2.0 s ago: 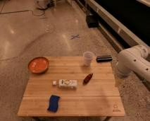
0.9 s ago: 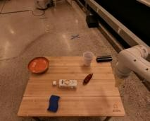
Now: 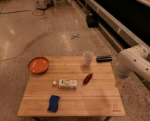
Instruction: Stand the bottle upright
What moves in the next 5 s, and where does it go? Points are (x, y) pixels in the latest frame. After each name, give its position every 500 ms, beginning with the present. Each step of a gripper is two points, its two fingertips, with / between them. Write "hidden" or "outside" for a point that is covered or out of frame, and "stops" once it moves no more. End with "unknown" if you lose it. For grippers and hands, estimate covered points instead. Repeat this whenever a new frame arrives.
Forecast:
robot's right gripper: (115, 86)/(112, 72) (115, 86)/(112, 72) (111, 84)/(107, 71) (98, 85)/(93, 72) (87, 86)/(82, 74) (78, 86)/(73, 75) (73, 86)/(68, 76) (70, 87)/(66, 77) (69, 86)/(65, 76) (69, 86)/(67, 75) (67, 87)/(66, 77)

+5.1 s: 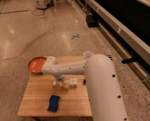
white plastic bottle: (66, 83) (65, 82) (65, 81) (65, 80) (66, 80) (71, 80) (80, 80) (86, 79) (90, 79) (93, 79) (94, 80)
robot's right gripper: (67, 87)/(65, 77) (65, 83)/(64, 81) (64, 79)/(64, 79) (65, 78)/(65, 77) (65, 79)/(65, 78) (70, 79)/(70, 78) (79, 78)/(78, 78) (86, 77)/(86, 77) (89, 78)/(89, 77) (92, 82)/(91, 73) (94, 85)/(92, 72)

